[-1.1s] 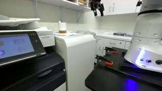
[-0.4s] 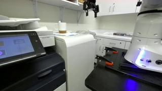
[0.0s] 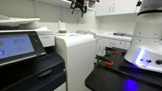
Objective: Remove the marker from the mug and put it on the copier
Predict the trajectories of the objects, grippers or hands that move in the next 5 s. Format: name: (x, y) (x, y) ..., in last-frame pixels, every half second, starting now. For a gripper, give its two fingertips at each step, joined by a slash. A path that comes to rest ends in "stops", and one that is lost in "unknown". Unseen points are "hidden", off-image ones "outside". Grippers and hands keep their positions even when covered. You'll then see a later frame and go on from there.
gripper: (81, 17)/(73, 14) (71, 17)/(64, 13) (64, 20)/(62, 18) (63, 22)/(60, 20) (63, 22)/(60, 21) (64, 24)/(62, 23) stops

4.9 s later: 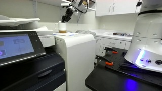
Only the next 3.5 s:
green and white marker: (62, 26) (62, 26) (62, 26) (61, 22) (60, 18) (62, 22) (66, 32) (65, 35)
gripper: (63, 24)/(62, 24) (62, 25)/(61, 25) (62, 25)/(61, 25) (61, 21)/(60, 21) (59, 15)/(58, 14) (63, 22)/(61, 22) (65, 31)/(64, 31) (64, 30)/(62, 29)

